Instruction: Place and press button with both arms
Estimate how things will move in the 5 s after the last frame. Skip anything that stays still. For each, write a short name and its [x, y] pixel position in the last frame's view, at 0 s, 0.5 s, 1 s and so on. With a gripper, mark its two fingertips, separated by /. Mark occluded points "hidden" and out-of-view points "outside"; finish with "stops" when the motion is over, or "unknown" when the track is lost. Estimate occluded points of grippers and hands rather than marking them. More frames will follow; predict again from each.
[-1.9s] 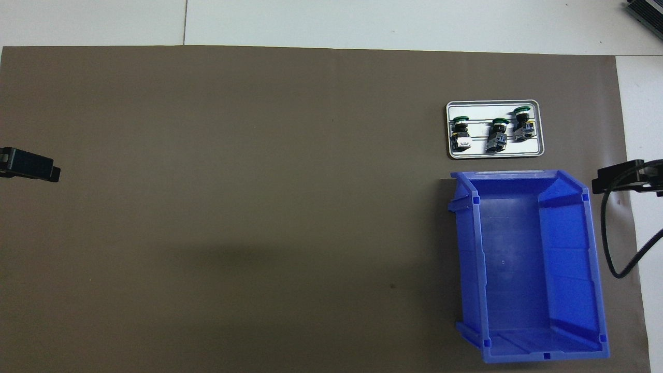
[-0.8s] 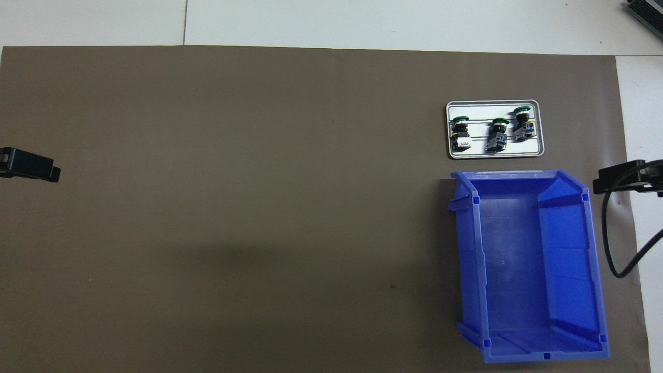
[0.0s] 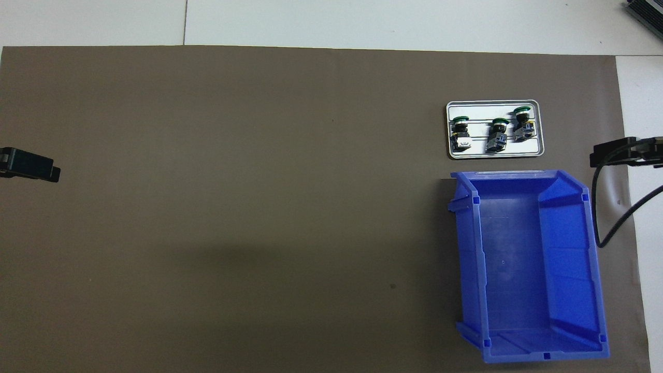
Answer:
green push button: [497, 136] [497, 136] [497, 136] [497, 136] [498, 131] [501, 106] [465, 91] hidden hidden hidden [299, 206]
robot's left gripper: [51, 174]/outside [51, 174]/outside [51, 174]/outside [51, 174]/outside [51, 174]/outside [51, 174]/outside [51, 174]/outside [52, 174]/outside [61, 175]/[2, 170] [78, 175]/[22, 158] [94, 175]/[49, 141]
robot's right gripper: [651, 153]/[592, 153] [571, 117]/[527, 115] [524, 124]/[488, 121] [515, 141]/[481, 138] [502, 142]/[488, 140] [512, 113]/[500, 107] [461, 100]/[455, 86] [351, 139]/[350, 124] [294, 195]/[294, 182] [297, 208]/[297, 195] [295, 216]/[294, 186]

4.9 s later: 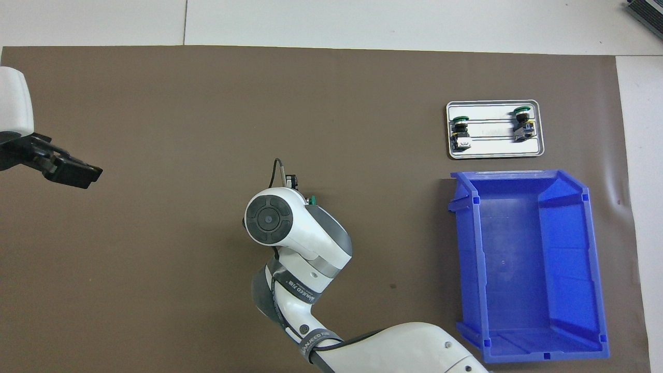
green push button: [299, 206] hidden [299, 206] [299, 206] hidden hidden hidden hidden hidden hidden [291, 179]
robot's left gripper: [94, 173]/[46, 143] [101, 184]/[70, 140] [184, 201]/[169, 154] [258, 212]/[248, 169] [289, 213]/[278, 174] [312, 209]/[300, 175] [320, 217]/[311, 184] [318, 216]/[311, 184] [316, 211]/[311, 191] [314, 201]/[310, 185] [300, 183]/[293, 169]
robot's right gripper: [295, 216]/[294, 192] [312, 191]/[305, 152] [396, 154]/[377, 114] [497, 135]/[464, 100] [592, 140]/[542, 121] [640, 166]/[583, 156] [626, 179]/[570, 174] [637, 180]/[581, 175] stops

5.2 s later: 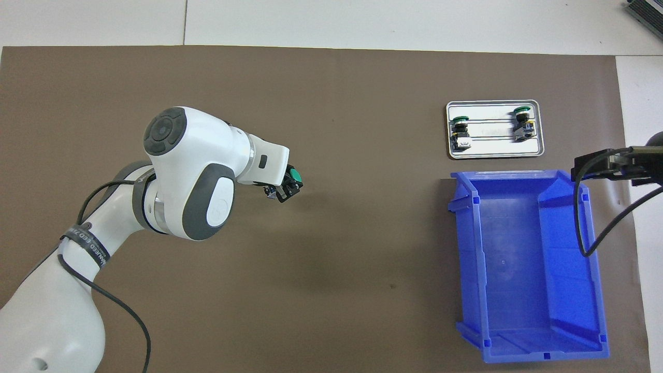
green push button: [291, 179] [281, 171] [268, 174] [264, 185] [261, 200] [255, 207] stops
robot's left gripper: [299, 184]/[291, 170] [286, 175]/[279, 161] [271, 174]/[263, 160] [268, 186]/[260, 172] [266, 204]/[259, 189] [260, 209]/[253, 194] [260, 215]/[246, 189] [248, 212]/[236, 185] [231, 214]/[222, 187] [219, 208]/[205, 181] [210, 203]/[196, 177]

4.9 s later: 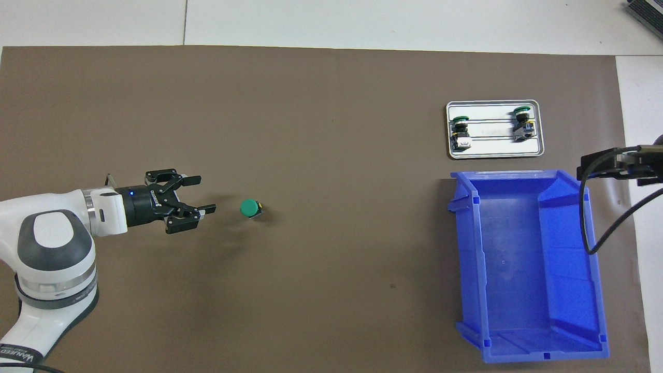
robot's left gripper: [213, 205]/[199, 179] [200, 198]/[183, 176] [204, 192]/[180, 175] [217, 187]/[195, 180] [232, 193]/[231, 193] [249, 202]/[248, 202] [248, 203]/[248, 203] [235, 198]/[208, 189] [151, 189]/[104, 180] [74, 170]/[17, 160] [87, 171]/[30, 159]
robot's right gripper: [638, 179]/[581, 174] [638, 177]/[582, 172] [639, 178]/[583, 173] [640, 178]/[583, 173] [639, 179]/[583, 173] [639, 179]/[583, 173] [639, 179]/[583, 173] [634, 178]/[577, 173] [515, 173]/[460, 170] [371, 181]/[323, 173] [301, 196]/[257, 188]

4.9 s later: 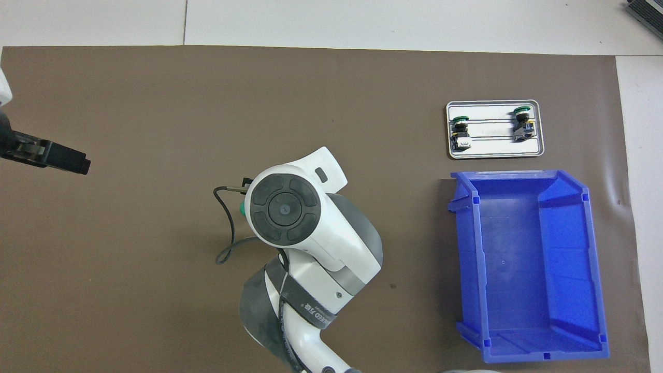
green push button: [251, 208] hidden hidden hidden hidden hidden hidden hidden [445, 142] [517, 171] [524, 201]
robot's left gripper: [82, 166]/[25, 154] [93, 183]/[38, 172] [88, 184]/[31, 174] [83, 183]/[26, 174] [75, 176]/[17, 168] [75, 172]/[17, 167] [69, 172]/[11, 168] stops
robot's right gripper: [308, 195]/[264, 186] [276, 209]/[236, 207] [267, 203]/[227, 203] [271, 201]/[232, 204] [267, 201]/[237, 204] [260, 201]/[243, 203] [264, 199]/[247, 200] [334, 144]/[313, 144] [472, 122]/[451, 126] [526, 165]/[506, 169] [537, 195]/[520, 198]

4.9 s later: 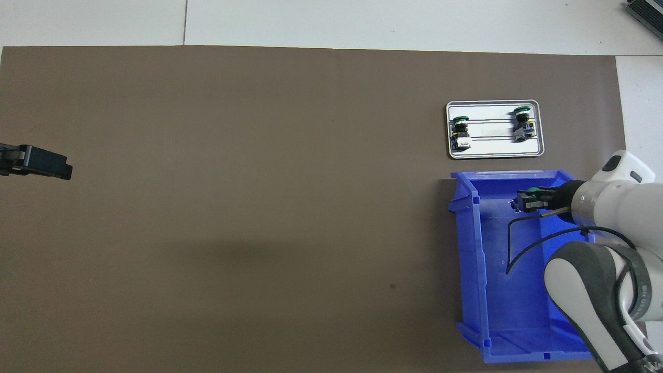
green push button: [525, 199] [520, 209] [514, 218] [509, 222] stops
robot's right gripper: [537, 192]/[519, 195] [529, 204]/[512, 207] [524, 211]/[508, 213] [524, 212]/[505, 215] [535, 205]/[498, 208] [569, 187]/[525, 185] [645, 165]/[589, 160] [649, 158]/[594, 155] [648, 159]/[589, 157] [645, 159]/[585, 157] [656, 162]/[595, 158]

